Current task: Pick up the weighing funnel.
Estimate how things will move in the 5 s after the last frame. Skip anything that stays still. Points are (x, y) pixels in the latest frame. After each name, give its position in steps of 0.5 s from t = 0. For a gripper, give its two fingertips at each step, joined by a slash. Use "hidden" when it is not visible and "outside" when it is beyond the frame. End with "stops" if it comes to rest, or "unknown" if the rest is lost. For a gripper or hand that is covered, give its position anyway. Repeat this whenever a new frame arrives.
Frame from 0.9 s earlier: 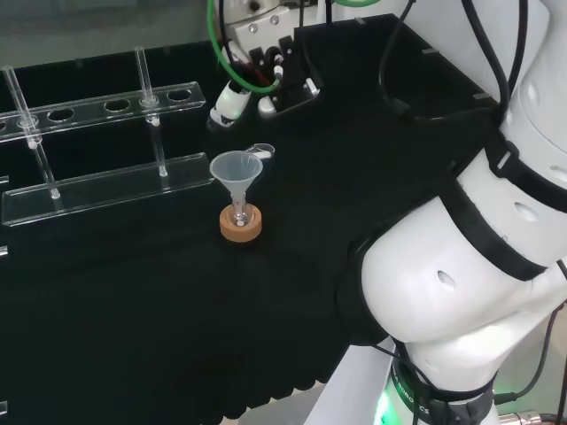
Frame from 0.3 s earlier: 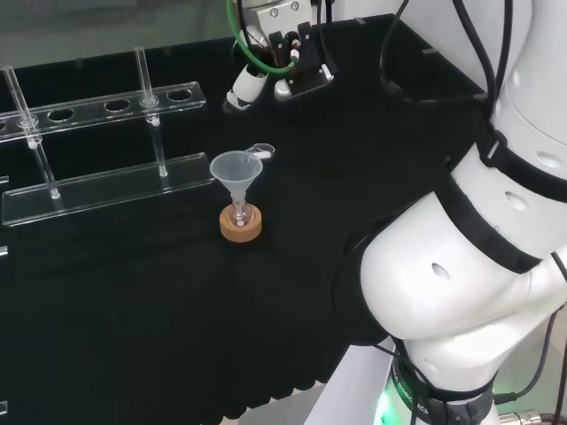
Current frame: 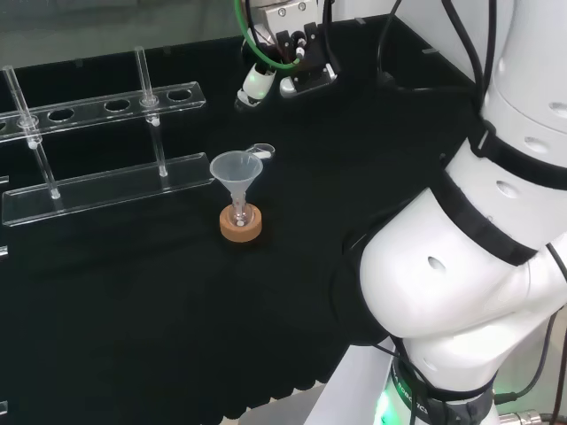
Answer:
robot gripper: (241, 109)/(245, 97) (249, 107)/(252, 95) (253, 127)/(257, 114) (256, 140)/(259, 127) (258, 153)/(260, 140) (259, 159)/(261, 146) (260, 163)/(263, 150) (261, 163)/(264, 151) stops

